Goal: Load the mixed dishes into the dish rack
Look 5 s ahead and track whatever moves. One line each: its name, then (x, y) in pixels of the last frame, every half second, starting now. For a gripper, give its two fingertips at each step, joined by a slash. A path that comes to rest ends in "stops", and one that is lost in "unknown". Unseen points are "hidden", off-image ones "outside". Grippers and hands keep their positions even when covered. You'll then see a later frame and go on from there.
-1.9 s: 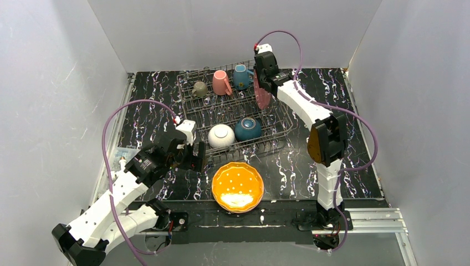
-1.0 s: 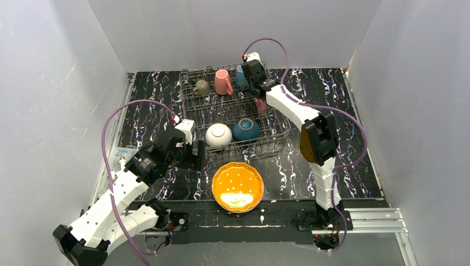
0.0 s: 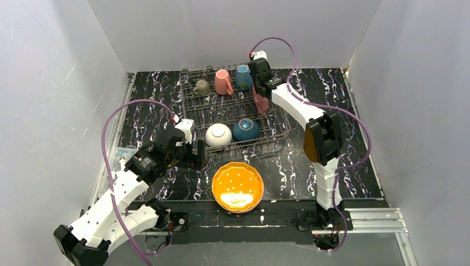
robot's left gripper: (186, 155)/(205, 160) (186, 155)/(205, 160) (186, 155)/(205, 160) (186, 155)/(205, 160) (185, 154)/(205, 160) (186, 156)/(206, 162) (192, 166)/(209, 168) (200, 179)/(215, 181) (204, 190)/(214, 191) (209, 191)/(215, 191) (211, 192)/(215, 192)
robot's right gripper: (261, 86)/(266, 85) (256, 87)/(269, 85) (254, 82)/(271, 80) (254, 76)/(273, 75) (258, 84)/(277, 83) (267, 104)/(285, 102) (266, 131)/(279, 130) (260, 155)/(269, 154) (259, 172)/(266, 170) stops

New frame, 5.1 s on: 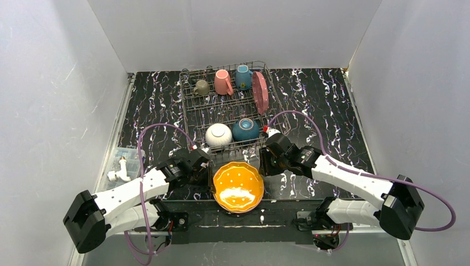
orange polka-dot plate: (239, 187) (239, 187) (240, 187) (240, 187) (240, 187) (242, 187) (245, 185) (249, 184) stops
robot's left gripper: (213, 191)/(215, 191) (215, 190)/(216, 191) (215, 190)/(216, 190) (216, 190)/(217, 190) (212, 192)/(218, 192) (207, 194)/(217, 194) (216, 186)/(226, 186) (222, 187)/(232, 188) (224, 191)/(233, 191) (228, 191)/(234, 191) (229, 192)/(232, 192)
robot's right gripper: (259, 172)/(266, 171) (259, 175)/(266, 173) (260, 178)/(265, 177) (261, 178)/(263, 177) (262, 177)/(262, 177) (266, 175)/(266, 175) (270, 173)/(270, 173) stops

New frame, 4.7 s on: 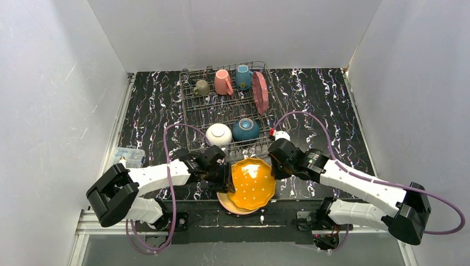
robot's left gripper: (228, 191)/(234, 191) (230, 192)/(231, 192) (228, 191)/(230, 191) (226, 190)/(227, 190) (226, 190)/(227, 190) (226, 190)/(227, 190) (227, 190)/(230, 190) (226, 191)/(234, 191) (232, 189)/(241, 188) (234, 187)/(243, 187) (236, 184)/(244, 183)
robot's right gripper: (273, 173)/(273, 173) (273, 174)/(273, 174) (274, 179)/(275, 179) (270, 182)/(279, 182) (266, 185)/(274, 185) (269, 185)/(271, 185) (274, 183)/(276, 183) (276, 181)/(278, 181) (275, 179)/(277, 179) (275, 176)/(276, 176) (274, 175)/(276, 175)

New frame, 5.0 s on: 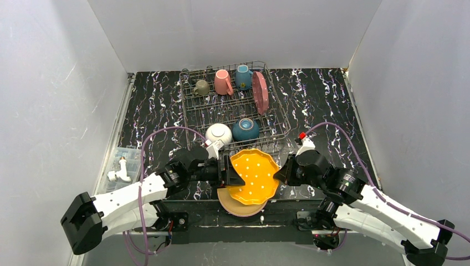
orange polka-dot plate: (253, 176) (250, 175) (248, 174) (246, 173) (245, 173) (242, 171) (238, 166) stops
robot's left gripper: (236, 185)/(244, 184) (235, 182)/(242, 182) (236, 180)/(239, 180) (236, 179)/(237, 179) (234, 179)/(236, 178) (230, 175)/(231, 175) stops
robot's right gripper: (274, 175)/(276, 175) (273, 175)/(275, 175) (269, 173)/(271, 173) (269, 172)/(271, 173) (268, 171)/(269, 171) (262, 167)/(268, 168) (256, 164)/(264, 165) (250, 162)/(255, 163) stops

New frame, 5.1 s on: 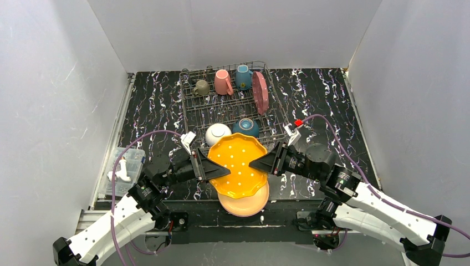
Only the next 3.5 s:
orange polka-dot plate: (238, 165) (237, 161) (237, 156) (237, 151) (236, 137) (234, 118) (234, 105) (234, 100)
robot's left gripper: (228, 172)/(229, 172) (226, 173)/(230, 172) (215, 170)/(224, 172) (201, 165)/(215, 168) (191, 163)/(208, 168) (188, 162)/(205, 170) (188, 165)/(205, 173) (184, 162)/(201, 171)
robot's right gripper: (250, 163)/(252, 163) (252, 163)/(255, 163) (252, 158)/(255, 157) (248, 148)/(253, 148) (242, 131)/(247, 130) (239, 109)/(245, 108) (239, 96)/(245, 95) (237, 92)/(243, 90)

